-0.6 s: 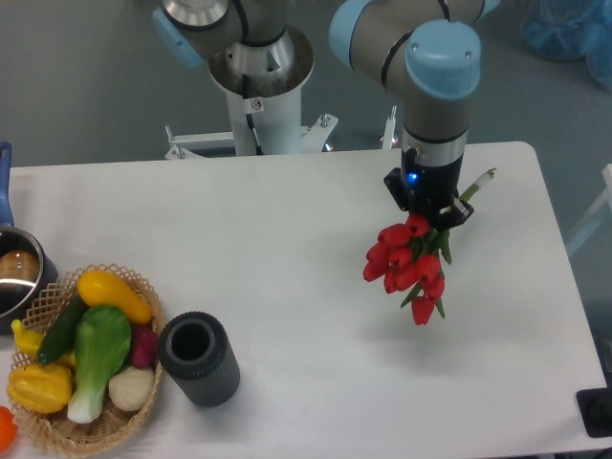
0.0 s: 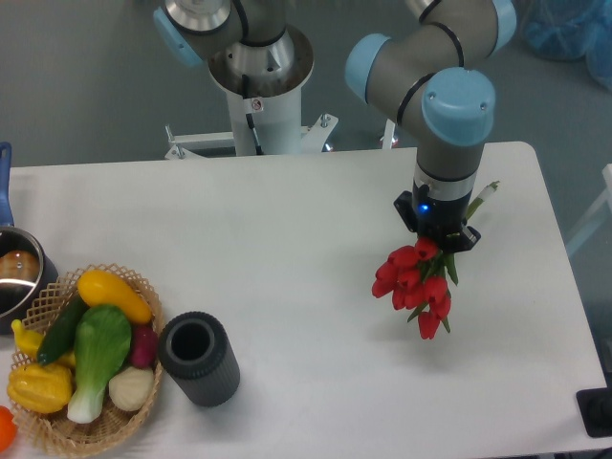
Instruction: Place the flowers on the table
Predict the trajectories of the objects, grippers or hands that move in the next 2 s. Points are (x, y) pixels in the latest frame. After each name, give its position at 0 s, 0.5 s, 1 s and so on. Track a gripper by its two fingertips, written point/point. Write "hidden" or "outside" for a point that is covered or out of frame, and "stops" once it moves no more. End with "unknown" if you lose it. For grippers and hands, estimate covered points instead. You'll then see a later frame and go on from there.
bunch of red tulips: (424, 272) (416, 298) (384, 326) (375, 333) (375, 333)
gripper: (431, 250)/(431, 250) (428, 269)/(427, 268) (423, 309)/(389, 292) (458, 305)/(405, 281) (497, 283)/(443, 260)

